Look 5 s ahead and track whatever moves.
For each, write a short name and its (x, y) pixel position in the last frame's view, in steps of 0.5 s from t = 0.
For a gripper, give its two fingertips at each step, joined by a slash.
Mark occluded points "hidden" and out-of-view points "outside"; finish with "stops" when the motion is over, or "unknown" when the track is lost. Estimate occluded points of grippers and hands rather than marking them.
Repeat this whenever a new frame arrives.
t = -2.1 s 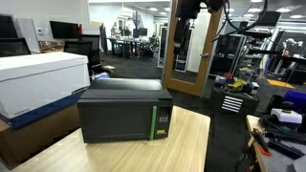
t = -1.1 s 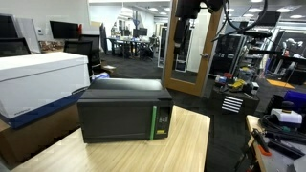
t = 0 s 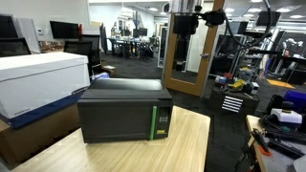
gripper: (180, 63)/(179, 70) (181, 77)/(186, 89) (181, 87)/(195, 102) (173, 92)/(194, 109) (169, 103)/(193, 119) (156, 113)/(183, 126) (147, 120)/(173, 130) (147, 122)/(170, 132) stops

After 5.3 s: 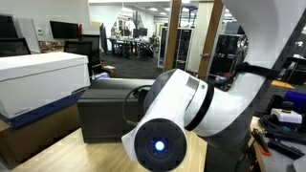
gripper: (145, 123)/(166, 129) (145, 120)/(165, 127) (147, 114)/(165, 120) (147, 111)/(164, 115) (147, 111)/(164, 115) (143, 112)/(161, 112) (145, 113)/(162, 112) (149, 113)/(158, 113) (151, 112)/(155, 113) stops

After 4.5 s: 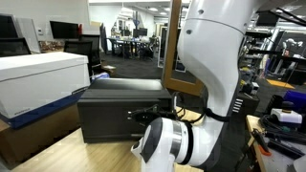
black microwave door with green handle: (119, 121) (119, 121) (119, 123) (119, 129) (118, 132) stops
gripper: (152, 112)/(155, 112) (152, 112)/(155, 113) (152, 118)/(156, 118) (150, 130)/(159, 132) (147, 137)/(168, 141) (148, 137)/(172, 144) (147, 135)/(172, 142) (141, 118)/(167, 128) (141, 101)/(164, 113) (145, 85)/(164, 98) (147, 77)/(164, 91)

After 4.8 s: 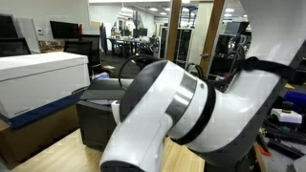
gripper: (146, 79)/(164, 93) (149, 78)/(164, 92) (149, 87)/(164, 99) (142, 94)/(158, 105) (138, 96)/(156, 105) stops

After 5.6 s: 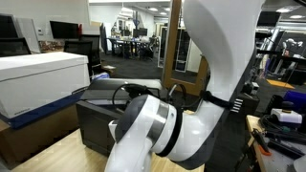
black microwave door with green handle: (117, 134) (117, 134) (117, 134) (117, 134) (117, 134) (117, 134) (116, 134) (114, 136) (109, 139) (103, 141) (91, 143)
gripper: (138, 95)/(155, 105) (138, 95)/(155, 105) (138, 95)/(155, 105) (138, 95)/(155, 105) (138, 95)/(155, 105) (138, 95)/(155, 105) (138, 95)/(155, 105) (135, 100)/(153, 110) (131, 108)/(150, 119) (123, 120)/(144, 131) (119, 139)/(143, 150)

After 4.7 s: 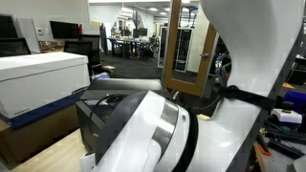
black microwave door with green handle: (101, 142) (87, 144) (83, 144) stops
gripper: (122, 124)/(143, 135) (120, 146)/(145, 156) (121, 147)/(145, 158) (119, 139)/(142, 150) (118, 134)/(141, 145) (120, 135)/(143, 146) (121, 129)/(143, 139) (126, 106)/(143, 115) (132, 112)/(149, 118) (128, 115)/(146, 118) (120, 116)/(138, 118)

